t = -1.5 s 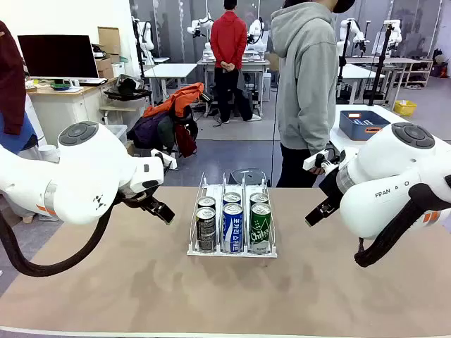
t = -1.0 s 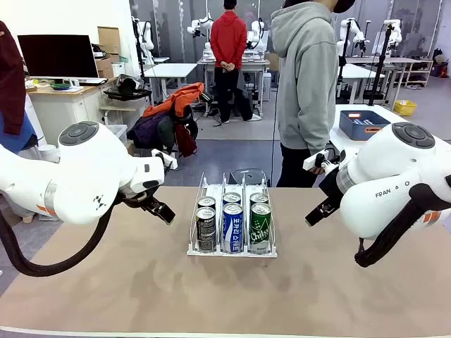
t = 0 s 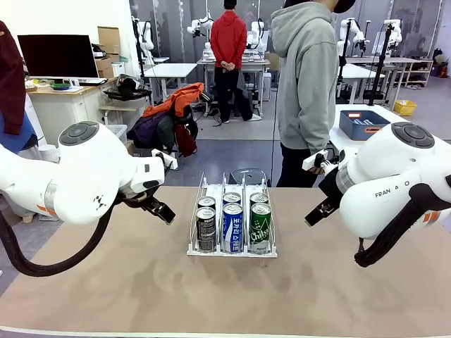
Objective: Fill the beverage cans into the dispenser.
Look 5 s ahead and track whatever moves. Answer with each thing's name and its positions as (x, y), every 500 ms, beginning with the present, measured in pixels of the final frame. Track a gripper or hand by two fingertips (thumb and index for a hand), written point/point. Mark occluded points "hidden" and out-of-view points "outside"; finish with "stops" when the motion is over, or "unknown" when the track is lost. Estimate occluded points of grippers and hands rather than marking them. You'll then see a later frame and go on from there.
left gripper: (169, 224)/(171, 218) (171, 203)/(172, 198) (174, 182)/(173, 177) (163, 174)/(161, 169) (153, 162)/(152, 157) (149, 139)/(148, 134) (143, 112)/(142, 107) (142, 104)/(141, 99) (142, 102)/(141, 97) (141, 91)/(141, 86) (141, 78)/(140, 73)
right gripper: (308, 225)/(308, 220) (309, 204)/(310, 199) (309, 182)/(312, 178) (321, 174)/(323, 170) (333, 162)/(335, 158) (339, 140)/(341, 136) (354, 101)/(356, 97) (362, 82)/(364, 78) (368, 70)/(370, 66) (369, 64)/(370, 60) (368, 59)/(370, 55)

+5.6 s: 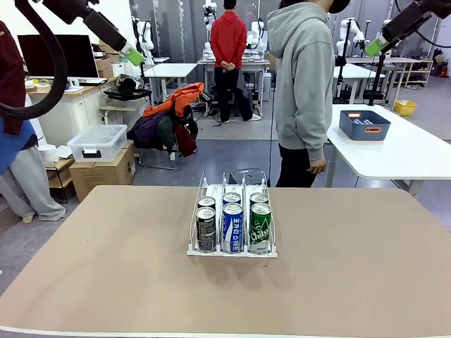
hand on the left: (325, 169)/(319, 173) (325, 169)/(319, 173) (325, 169)/(319, 173) (325, 169)/(319, 174) (324, 170)/(319, 174) (324, 170)/(319, 174) (324, 170)/(319, 174) (324, 170)/(319, 174) (324, 170)/(319, 174) (373, 124)/(369, 132) (376, 128)/(369, 137)

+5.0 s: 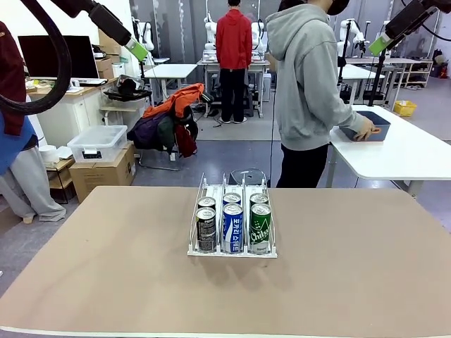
blue plastic basket: (364, 125) (365, 105) (360, 101) (356, 96) (311, 110) (267, 119) (244, 123) (233, 128) (236, 128) (242, 129) (241, 126)
green soda can: hidden hidden hidden hidden hidden (264, 119) (242, 121) (232, 124) (236, 125) (246, 118) (265, 87)
hand on the left: (376, 128)/(369, 137) (377, 107)/(369, 116) (361, 102)/(352, 112) (346, 96)/(336, 108) (284, 103)/(278, 115) (230, 108)/(225, 121) (206, 111)/(200, 123) (195, 116)/(188, 125) (198, 114)/(192, 125) (205, 116)/(200, 126) (205, 114)/(199, 124)
hand on the right: outside (347, 90)/(354, 92) (351, 85)/(359, 87) (354, 80)/(364, 83) (328, 96)/(338, 100) (301, 105)/(309, 113) (283, 107)/(289, 118) (275, 112)/(280, 122) (262, 100)/(268, 111) (240, 105)/(247, 119) (256, 92)/(264, 97)

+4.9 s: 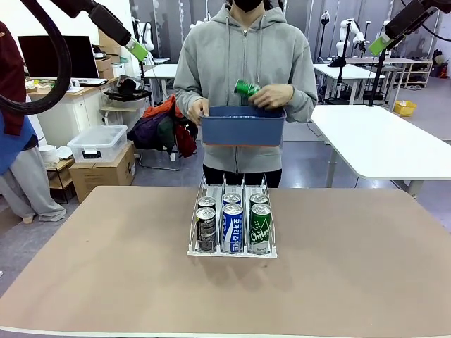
blue plastic basket: (242, 126) (233, 124) (225, 126) (222, 128) (227, 130) (233, 130) (234, 132) stops
green soda can: (257, 93) (297, 65) (332, 99) (331, 96) (334, 100) (341, 95) (340, 96) (343, 94) (345, 96) (346, 97) (345, 101)
blue Pocari Sweat can: hidden hidden (225, 123) hidden (226, 126) hidden (233, 129) stops
right gripper: (371, 51)/(373, 48) (371, 51)/(373, 48) (371, 51)/(373, 48) (371, 51)/(373, 48) (371, 52)/(373, 48) (371, 52)/(373, 49) (362, 73)/(365, 69) (351, 87)/(354, 84) (343, 92)/(347, 89) stops
hand on the left: (206, 115)/(200, 124) (199, 112)/(192, 122) (191, 113)/(183, 123) (186, 116)/(179, 126) (191, 117)/(183, 127) (197, 117)/(189, 127) (197, 119)/(189, 130) (199, 120)/(192, 130) stops
hand on the right: (249, 98)/(255, 103) (282, 70)/(302, 76) (309, 100)/(341, 111) (308, 99)/(342, 108) (310, 102)/(345, 111) (316, 99)/(352, 108) (316, 100)/(352, 110) (318, 99)/(354, 108) (320, 98)/(357, 108) (321, 99)/(358, 108) (319, 102)/(357, 111)

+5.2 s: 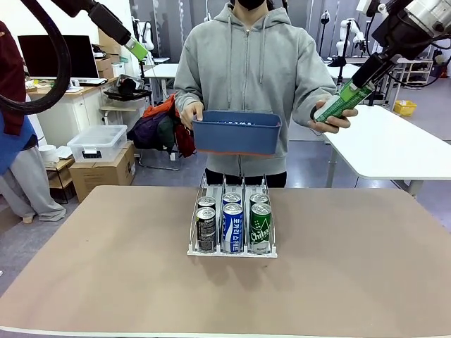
blue plastic basket: (237, 133) (237, 133) (238, 133) (237, 134) (231, 133) (228, 133) (238, 130) (249, 129) (252, 127) stops
green soda can: (343, 103) (345, 104) (346, 104) (346, 105) (345, 108) (345, 108) (343, 114) (340, 125) (327, 170) (324, 190) (321, 195)
blue Pocari Sweat can: (235, 129) (236, 129) (236, 129) (235, 130) (230, 129) (226, 129) (236, 127) (247, 125) (250, 124) stops
right gripper: (342, 96)/(347, 94) (343, 98)/(349, 96) (344, 99)/(350, 98) (344, 99)/(350, 98) (344, 100)/(350, 99) (344, 100)/(350, 99) (341, 106)/(348, 105) (337, 116)/(346, 117) (323, 166)/(334, 162) (321, 188)/(331, 181) (317, 193)/(328, 185)
hand on the left: (199, 119)/(192, 130) (200, 119)/(193, 130) (200, 119)/(193, 130) (199, 120)/(192, 130) (194, 121)/(186, 131) (189, 123)/(183, 133) (200, 120)/(193, 130) (212, 118)/(206, 128) (215, 117)/(209, 127) stops
hand on the right: (318, 104)/(357, 113) (320, 105)/(358, 114) (321, 106)/(359, 115) (321, 106)/(359, 115) (330, 88)/(377, 128) (324, 107)/(355, 136) (301, 112)/(304, 140) (291, 111)/(292, 134) (292, 110)/(294, 132) stops

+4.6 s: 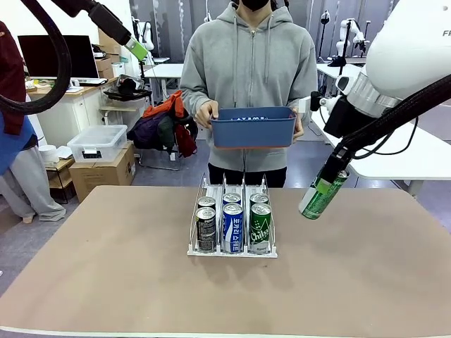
green soda can: (323, 193) (320, 195) (303, 213) (283, 220) (281, 223) (278, 226) (276, 230) (273, 225) (269, 218) (264, 220) (259, 221)
green soda can: (260, 228) (260, 228) (260, 228) (260, 228) (260, 228) (260, 228) (260, 228) (255, 225) (254, 218) (256, 216) (256, 214)
green soda can: (259, 216) (259, 216) (259, 216) (259, 216) (259, 216) (259, 216) (259, 216) (259, 213) (258, 208) (258, 205) (257, 204)
right gripper: (321, 192)/(330, 184) (316, 194)/(327, 186) (297, 212)/(310, 204) (277, 220)/(290, 212) (274, 223)/(288, 215) (271, 227)/(286, 219) (268, 230)/(283, 223) (266, 225)/(281, 218) (261, 216)/(277, 211) (255, 219)/(272, 214) (250, 221)/(268, 215)

